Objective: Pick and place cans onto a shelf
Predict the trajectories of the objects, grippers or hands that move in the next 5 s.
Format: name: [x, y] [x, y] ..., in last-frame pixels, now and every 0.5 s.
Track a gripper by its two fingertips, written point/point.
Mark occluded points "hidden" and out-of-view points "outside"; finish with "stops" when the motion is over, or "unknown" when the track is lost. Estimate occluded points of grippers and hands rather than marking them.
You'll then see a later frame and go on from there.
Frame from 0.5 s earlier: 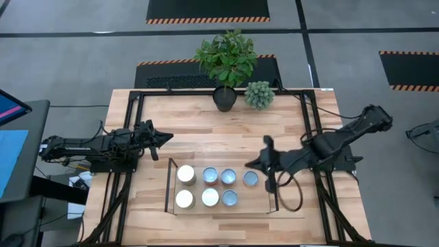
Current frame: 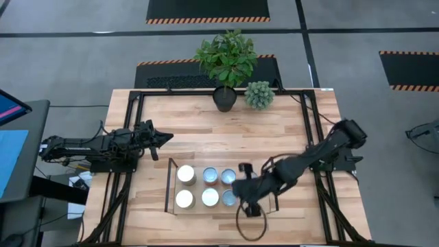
robot's right gripper: [234, 192]/[234, 192] [227, 202]/[227, 202] [224, 199]/[224, 199] [220, 197]/[220, 197] [218, 198]/[218, 198] [217, 195]/[217, 195] [224, 181]/[224, 181] [224, 173]/[224, 173] [220, 173]/[221, 173] [218, 177]/[218, 176] [221, 169]/[221, 169]

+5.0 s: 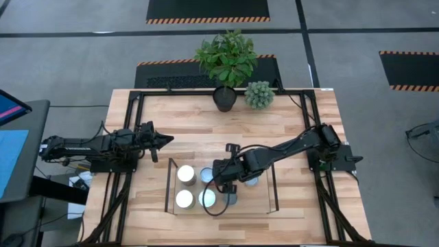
robot's right gripper: [221, 169]/[221, 169] [222, 162]/[223, 159] [248, 155]/[248, 152] [268, 168]/[268, 165] [280, 158]/[279, 155] [278, 156]/[278, 153] [276, 149]/[275, 147] stops

